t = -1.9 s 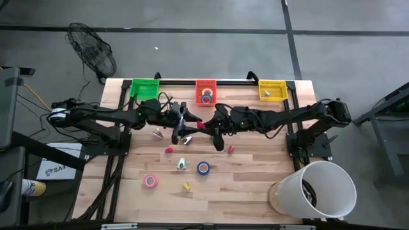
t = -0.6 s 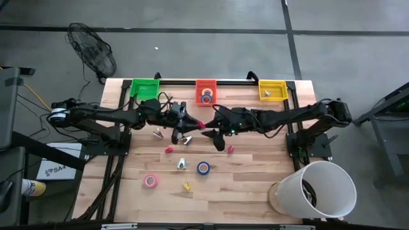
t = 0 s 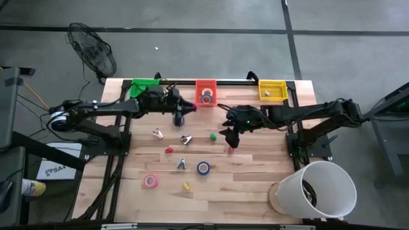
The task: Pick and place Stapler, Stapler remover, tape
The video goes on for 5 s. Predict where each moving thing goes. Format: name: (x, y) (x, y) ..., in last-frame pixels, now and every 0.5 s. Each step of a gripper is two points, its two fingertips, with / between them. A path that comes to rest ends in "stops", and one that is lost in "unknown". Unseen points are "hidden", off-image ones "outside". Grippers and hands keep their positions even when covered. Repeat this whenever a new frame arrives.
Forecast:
small red stapler: (194, 107) (178, 89) hidden hidden hidden hidden hidden (147, 88) stops
robot's left gripper: (196, 105)/(196, 107) (180, 87)/(181, 89) (157, 86)/(158, 87) (149, 86)/(151, 87) (148, 86)/(152, 88) (153, 85)/(158, 88) (159, 90)/(162, 94) (156, 111)/(159, 116) (153, 140)/(154, 146) (149, 165)/(148, 173) (149, 173)/(148, 180)
robot's right gripper: (219, 132)/(222, 125) (226, 130)/(230, 124) (227, 122)/(232, 116) (227, 119)/(233, 114) (227, 119)/(233, 114) (227, 122)/(232, 117) (227, 125)/(232, 120) (228, 125)/(233, 119) (229, 125)/(233, 119) stops

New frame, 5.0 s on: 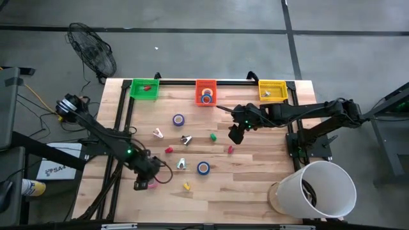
pink tape roll: (150, 181) (150, 181) hidden hidden hidden (196, 113) (200, 113) (200, 114) (205, 105) (213, 87) (203, 84)
robot's left gripper: (149, 173)/(148, 180) (149, 173)/(149, 178) (158, 171)/(158, 171) (176, 135)/(176, 135) (192, 112)/(192, 112) (196, 106)/(196, 107) (200, 106)/(200, 107) (200, 106)/(200, 107) (188, 93)/(191, 104) (171, 87)/(176, 98) (170, 87)/(174, 98)
robot's right gripper: (229, 128)/(233, 122) (229, 129)/(233, 123) (228, 129)/(232, 122) (215, 130)/(217, 123) (209, 127)/(209, 118) (200, 122)/(202, 113) (195, 123)/(197, 115) (196, 121)/(196, 119) (199, 112)/(199, 111) (208, 90)/(208, 89) (201, 88)/(202, 87)

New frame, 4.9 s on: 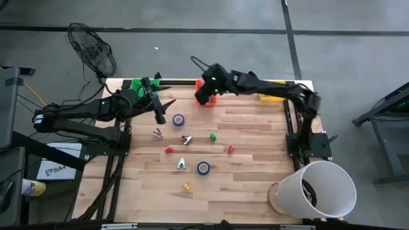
robot's left gripper: (171, 87)/(175, 98) (167, 90)/(171, 100) (166, 92)/(169, 102) (166, 93)/(169, 103) (166, 93)/(169, 104) (168, 100)/(170, 110) (178, 116)/(177, 125) (177, 117)/(175, 125) (180, 120)/(178, 128) (179, 122)/(177, 129) (178, 124)/(178, 124)
robot's right gripper: (200, 87)/(201, 87) (200, 86)/(201, 85) (203, 86)/(204, 86) (201, 90)/(203, 90) (198, 90)/(204, 89) (205, 83)/(211, 80) (210, 88)/(216, 84) (217, 96)/(222, 91) (226, 104)/(231, 98) (237, 104)/(243, 97) (249, 101)/(256, 94)

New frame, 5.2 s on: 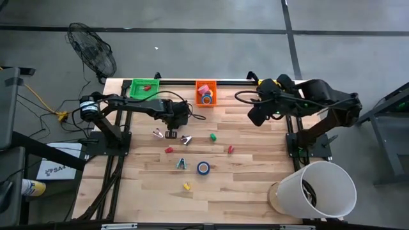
robot's left gripper: (177, 124)/(177, 125) (181, 122)/(181, 123) (197, 105)/(197, 105) (203, 98)/(203, 98) (203, 97)/(203, 97) (203, 97)/(203, 98) (204, 98)/(204, 101) (197, 101)/(197, 104) (194, 122)/(193, 126) (195, 143)/(195, 148) (202, 158)/(201, 165)
robot's right gripper: (252, 99)/(258, 92) (252, 99)/(258, 91) (252, 99)/(258, 92) (252, 99)/(258, 92) (252, 98)/(258, 91) (252, 99)/(258, 92) (252, 99)/(258, 92) (252, 100)/(258, 92) (251, 103)/(257, 96) (251, 109)/(256, 101) (250, 115)/(255, 107)

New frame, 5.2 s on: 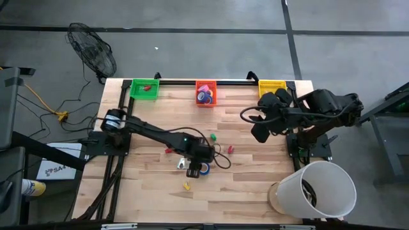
blue tape roll: (203, 168) (203, 168) (202, 168) (203, 154) (202, 120) (203, 106) (204, 98) (201, 90) (199, 87) stops
robot's left gripper: (202, 158)/(201, 165) (204, 159)/(203, 166) (203, 160)/(203, 163) (203, 149)/(203, 150) (203, 110)/(203, 111) (203, 97)/(203, 97) (203, 89)/(203, 90) (198, 81)/(198, 82) stops
robot's right gripper: (250, 117)/(255, 109) (250, 118)/(255, 111) (248, 119)/(253, 111) (247, 115)/(253, 107) (233, 114)/(238, 105) (209, 113)/(212, 103) (207, 104)/(211, 95) (208, 96)/(213, 88) (201, 90)/(206, 84) (198, 88)/(203, 83) (199, 87)/(202, 84)

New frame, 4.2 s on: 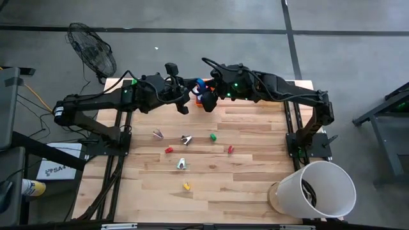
robot's left gripper: (197, 80)/(197, 80) (197, 80)/(197, 80) (197, 79)/(198, 83) (191, 79)/(192, 83) (173, 85)/(173, 90) (166, 90)/(166, 95) (165, 90)/(165, 95) (165, 89)/(165, 94) (165, 89)/(165, 94) (165, 89)/(165, 93) (161, 92)/(161, 97)
robot's right gripper: (198, 90)/(203, 84) (199, 86)/(202, 83) (199, 87)/(202, 85) (203, 85)/(206, 82) (214, 75)/(218, 73) (210, 80)/(213, 79) (210, 84)/(213, 83) (209, 86)/(212, 85) (209, 88)/(212, 87) (205, 90)/(213, 88) (211, 89)/(219, 84)

